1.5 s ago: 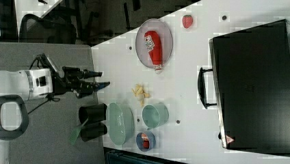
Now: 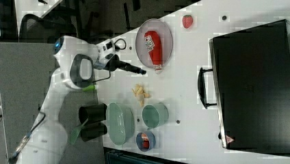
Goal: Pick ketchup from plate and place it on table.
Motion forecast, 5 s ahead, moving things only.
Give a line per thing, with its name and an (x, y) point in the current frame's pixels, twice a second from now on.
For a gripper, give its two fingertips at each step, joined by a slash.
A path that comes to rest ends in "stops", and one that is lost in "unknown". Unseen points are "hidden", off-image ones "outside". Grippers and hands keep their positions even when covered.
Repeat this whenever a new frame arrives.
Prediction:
red ketchup bottle: (154, 50) (154, 50) (154, 50) (155, 49) (152, 48) (147, 46) (127, 45) (119, 50) (139, 73) (160, 94) (170, 98)
black robot gripper: (145, 72)/(140, 71) (150, 55)/(146, 54) (155, 48)/(149, 47) (162, 50)/(156, 49) (161, 50)/(156, 49) (156, 48)/(151, 48) (138, 48)/(132, 47) (130, 55)/(123, 54) (149, 79)/(142, 79) (170, 99)/(163, 97) (170, 98)/(159, 94)

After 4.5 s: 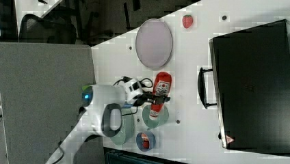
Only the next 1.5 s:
red ketchup bottle: (160, 94) (170, 98) (177, 101) (177, 101)
black robot gripper: (170, 99)/(163, 97) (170, 98)/(159, 94) (157, 99)/(144, 90) (105, 106)/(97, 86)

